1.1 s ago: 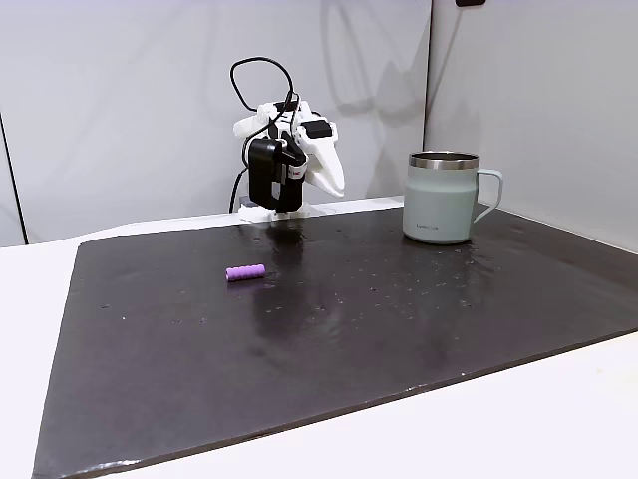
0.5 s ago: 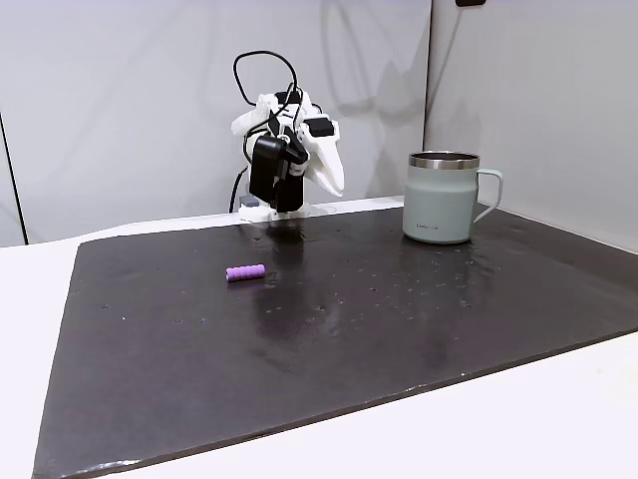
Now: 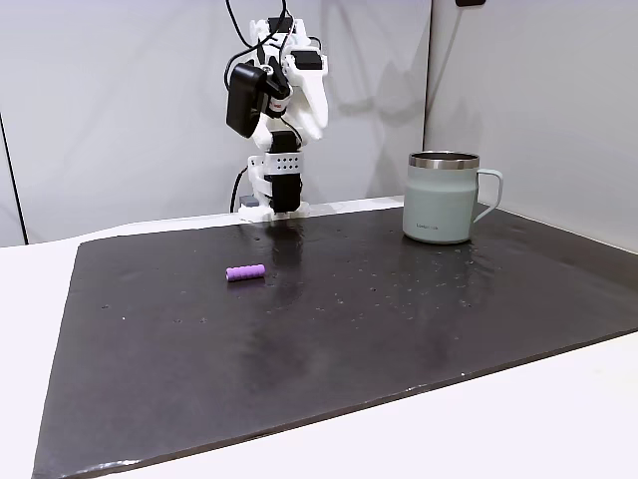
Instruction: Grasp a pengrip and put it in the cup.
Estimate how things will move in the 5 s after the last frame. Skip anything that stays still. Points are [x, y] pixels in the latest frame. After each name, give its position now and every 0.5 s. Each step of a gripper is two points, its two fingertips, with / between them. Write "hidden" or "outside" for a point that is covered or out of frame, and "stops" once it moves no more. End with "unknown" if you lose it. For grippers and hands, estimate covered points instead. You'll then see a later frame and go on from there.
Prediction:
purple pen grip: [245, 272] [245, 272] [245, 272] [245, 272] [245, 272] [245, 272] [244, 271] [238, 248] [234, 173] [291, 133] [364, 101]
white robot gripper: [324, 126]/[318, 138] [301, 147]/[291, 156] [277, 169]/[264, 173] [265, 212]/[249, 209] [262, 257]/[246, 245] [260, 278]/[244, 262] [246, 278]/[235, 265] [237, 252]/[234, 247] [233, 175]/[231, 170] [292, 134]/[287, 130] [366, 101]/[358, 100]

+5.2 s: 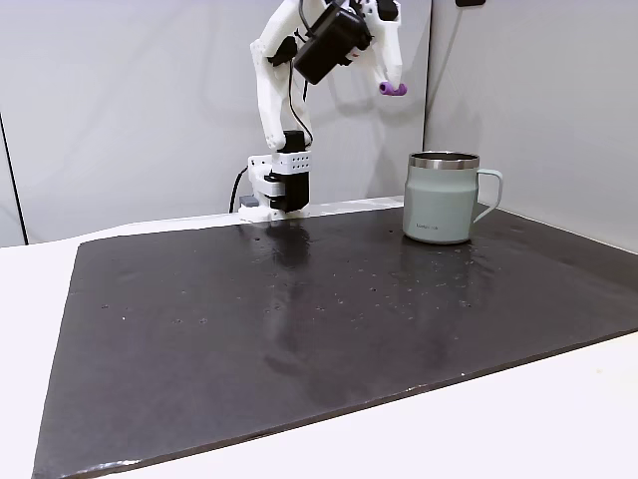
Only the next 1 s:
purple pen grip: [393, 89] [418, 113] [443, 138]
white robot gripper: [396, 88]/[386, 88] [428, 99]/[410, 103] [460, 110]/[434, 118]

